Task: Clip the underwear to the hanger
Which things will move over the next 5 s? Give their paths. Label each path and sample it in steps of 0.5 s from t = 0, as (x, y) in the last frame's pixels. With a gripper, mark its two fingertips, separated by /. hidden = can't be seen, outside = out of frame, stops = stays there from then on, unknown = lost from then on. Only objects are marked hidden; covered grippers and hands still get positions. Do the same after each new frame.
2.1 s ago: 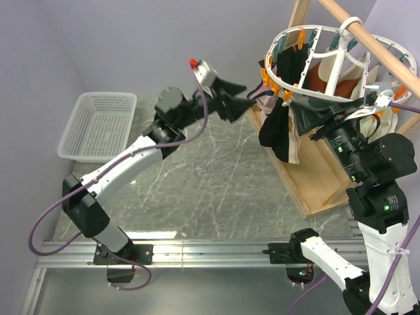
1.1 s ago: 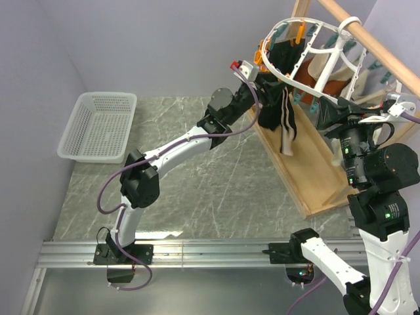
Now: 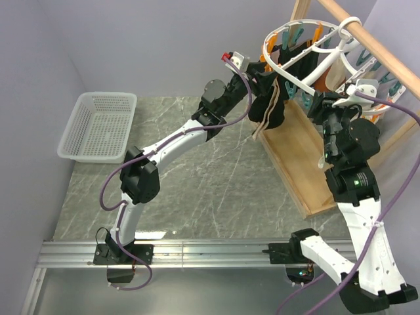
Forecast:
black underwear with beige waistband: (268, 109) (263, 118) (266, 120) (266, 123) stops
robot's left gripper: (266, 63)/(278, 70) (266, 68)/(278, 75) (262, 78)/(274, 86) (287, 102)/(296, 115) (301, 110)/(311, 122) (309, 103)/(319, 116) (314, 104)/(319, 111) (317, 111)/(318, 113) (313, 107)/(314, 109) stops
robot's right gripper: (318, 90)/(333, 91) (318, 84)/(329, 85) (313, 82)/(322, 82) (310, 82)/(319, 82) (311, 81)/(319, 82) (311, 81)/(319, 82) (311, 80)/(320, 81) (308, 83)/(318, 83) (318, 91)/(330, 92) (307, 108)/(319, 110) (305, 98)/(319, 100)

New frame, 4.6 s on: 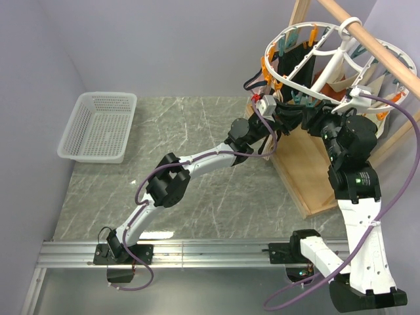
robot's right gripper: (305, 107)/(318, 109) (305, 97)/(318, 99) (304, 99)/(318, 102) (304, 100)/(321, 104) (306, 97)/(315, 100) (308, 97)/(315, 99) (306, 96)/(313, 98) (308, 94)/(318, 97) (312, 99)/(329, 105) (304, 93)/(319, 99) (306, 94)/(315, 96)

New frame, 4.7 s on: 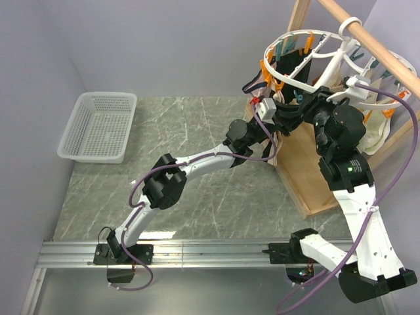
robot's left gripper: (312, 108)/(313, 110) (311, 108)/(312, 110) (306, 110)/(312, 121) (306, 99)/(312, 108) (310, 102)/(311, 103) (310, 102)/(311, 104) (309, 101)/(310, 104) (287, 118)/(295, 136) (280, 102)/(287, 120) (293, 95)/(300, 109) (304, 99)/(306, 105)
robot's right gripper: (306, 93)/(316, 96) (308, 94)/(315, 96) (305, 94)/(312, 96) (305, 94)/(311, 96) (305, 93)/(312, 95) (306, 96)/(313, 98) (306, 95)/(311, 97) (305, 95)/(311, 96) (303, 96)/(309, 97) (300, 95)/(306, 96) (300, 95)/(306, 96)

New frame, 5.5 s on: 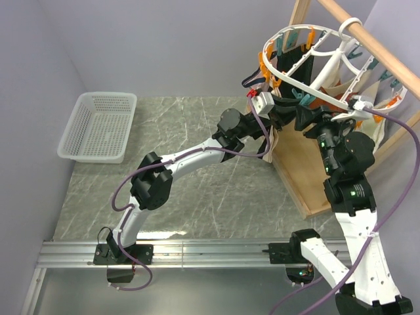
black underwear with beige waistband: (266, 123) (267, 123) (266, 123) (266, 121) (263, 121) (262, 118) stops
robot's left gripper: (306, 102)/(307, 105) (307, 102)/(308, 105) (305, 101)/(306, 103) (303, 103)/(304, 106) (302, 102)/(303, 105) (285, 118)/(288, 130) (259, 121)/(253, 144) (268, 148)/(253, 162) (273, 138)/(258, 149) (273, 137)/(259, 145) (266, 135)/(266, 135)
robot's right gripper: (299, 104)/(315, 107) (304, 100)/(316, 104) (300, 95)/(311, 100) (299, 94)/(309, 97) (305, 95)/(305, 95) stops

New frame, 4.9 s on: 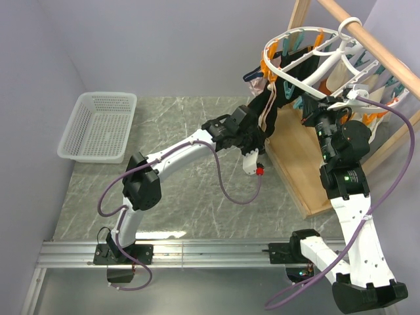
black underwear with beige waistband: (262, 116) (264, 114) (272, 119) (275, 120) (277, 120) (278, 121) (277, 122) stops
robot's left gripper: (266, 137)/(263, 138) (271, 131)/(271, 131) (275, 114)/(275, 114) (279, 105)/(279, 105) (281, 106)/(281, 106) (283, 109)/(283, 109) (285, 108)/(285, 108) (289, 100)/(289, 100) (293, 100)/(293, 100) stops

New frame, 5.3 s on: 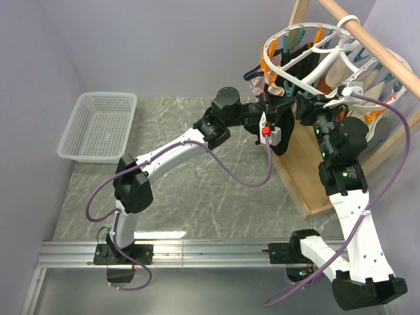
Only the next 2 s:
robot's left gripper: (295, 100)/(295, 100) (295, 101)/(295, 101) (293, 104)/(291, 117) (271, 123)/(267, 151) (206, 123)/(218, 143)
robot's right gripper: (298, 94)/(306, 94) (291, 95)/(308, 96) (292, 98)/(314, 99) (291, 117)/(315, 115) (264, 136)/(286, 127)

